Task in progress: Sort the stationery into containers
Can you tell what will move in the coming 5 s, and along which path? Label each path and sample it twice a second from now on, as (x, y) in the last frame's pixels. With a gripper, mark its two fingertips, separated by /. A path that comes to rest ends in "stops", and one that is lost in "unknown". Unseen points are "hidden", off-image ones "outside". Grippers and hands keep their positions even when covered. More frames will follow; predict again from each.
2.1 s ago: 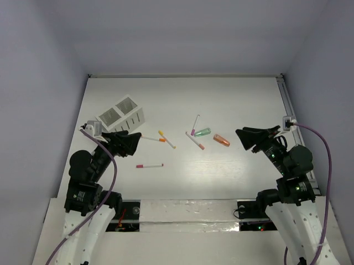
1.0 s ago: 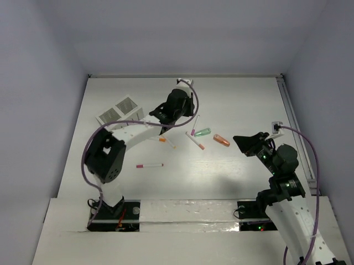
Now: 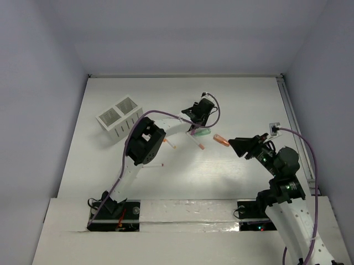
purple-capped marker: (195, 125) (195, 125) (189, 116) (181, 93) hidden hidden hidden hidden hidden hidden (126, 113)
left gripper: (194, 123)/(201, 125) (194, 124)/(197, 125) (187, 115)/(191, 116) (150, 93)/(153, 94) (114, 97)/(117, 97) (110, 104)/(114, 104) (108, 102)/(111, 102) (122, 97)/(125, 97) (123, 97)/(127, 97) (137, 107)/(146, 108) (162, 119)/(171, 120)
right gripper: (228, 140)/(240, 157) (228, 141)/(239, 157) (227, 141)/(238, 157) (227, 140)/(238, 156) (227, 140)/(238, 156) (227, 140)/(238, 157) (225, 141)/(237, 157) (225, 141)/(237, 156) (225, 141)/(237, 157) (225, 142)/(233, 152) (224, 143)/(227, 147)

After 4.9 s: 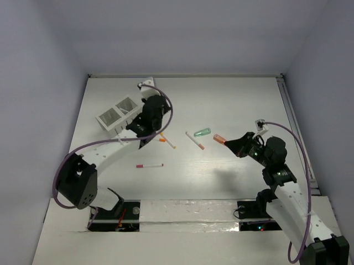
salmon-capped marker: (195, 140) (195, 140) (195, 140) (193, 140) (189, 139) (187, 140) (163, 100) hidden hidden hidden hidden
left gripper: (157, 114)/(165, 116) (178, 131)/(186, 129) (189, 140)/(197, 136) (189, 139)/(195, 136) (187, 137)/(192, 136) (186, 137)/(190, 137) (160, 98)/(163, 97) (124, 92)/(128, 91) (127, 98)/(131, 98) (129, 100)/(132, 100) (126, 101)/(137, 101)
right gripper: (224, 143)/(228, 147) (223, 144)/(226, 147) (222, 144)/(225, 147) (222, 144)/(224, 147) (222, 144)/(224, 147) (222, 144)/(224, 147) (222, 144)/(224, 147) (219, 145)/(221, 148) (203, 152)/(205, 155) (191, 154)/(192, 156) (176, 154)/(177, 156)

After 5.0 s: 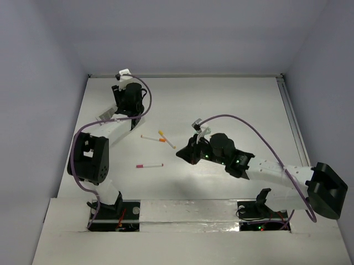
pink-capped marker: (150, 166) (150, 166) hidden hidden hidden (147, 121) (131, 102) (129, 105) (130, 110) stops
left gripper: (126, 101)/(137, 101) (116, 75)/(124, 92) (109, 95)/(114, 105) (101, 115)/(104, 119) (101, 119)/(103, 121) (101, 120)/(103, 121) (102, 121)/(104, 123) (102, 121)/(104, 123) (102, 121)/(104, 123) (103, 120)/(105, 122) (105, 119)/(107, 121)
right gripper: (176, 153)/(178, 156) (153, 157)/(165, 162) (148, 159)/(158, 166) (144, 162)/(150, 170) (145, 164)/(147, 169) (143, 129)/(145, 132) (128, 95)/(129, 97) (121, 90)/(128, 101) (141, 101)/(152, 114) (158, 115)/(166, 131) (158, 122)/(165, 138)

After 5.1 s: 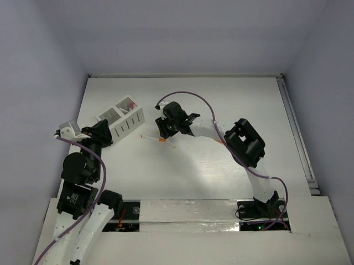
yellow-capped marker: (167, 139) (167, 139) (169, 137) (163, 129) (142, 111) (123, 97) (124, 100) (125, 105) (124, 111) stops
right gripper: (157, 123)/(165, 139) (158, 129)/(164, 139) (166, 135)/(169, 137) (160, 126)/(162, 129) (138, 106)/(140, 108) (119, 89)/(121, 92) (119, 90)/(123, 97) (126, 98)/(136, 111) (145, 116)/(158, 129) (141, 125)/(154, 138) (140, 132)/(152, 144)

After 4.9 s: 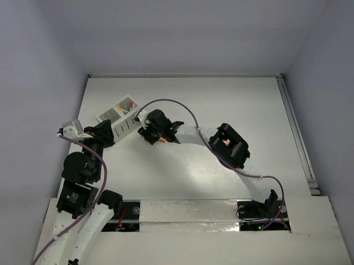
orange-capped marker: (153, 139) (154, 138) (147, 124) (127, 93) (122, 93) (125, 102) (127, 107) (128, 110) stops
right gripper: (139, 131)/(152, 145) (145, 132)/(152, 140) (142, 118)/(143, 121) (123, 87)/(124, 89) (117, 86)/(119, 89) (119, 94)/(121, 98) (135, 99)/(139, 105) (179, 112)/(185, 122) (203, 134)/(214, 135) (215, 143)/(225, 140) (216, 141)/(221, 138)

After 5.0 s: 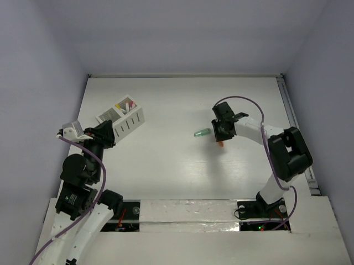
translucent orange correction tape: (218, 139) (153, 121) (117, 110) (105, 109) hidden hidden hidden hidden hidden hidden hidden
translucent green correction tape: (202, 132) (202, 132) hidden (202, 132) (202, 132) (202, 132) (202, 132) (202, 132) (202, 132) (199, 129) (197, 128)
right gripper: (216, 141)/(222, 139) (152, 123)/(155, 125) (116, 111)/(118, 114) (103, 111)/(106, 114) (102, 113)/(112, 120) (128, 117)/(138, 126) (170, 122)/(177, 133) (193, 131)/(199, 139) (196, 133)/(204, 138) (192, 129)/(202, 132) (193, 127)/(200, 127)

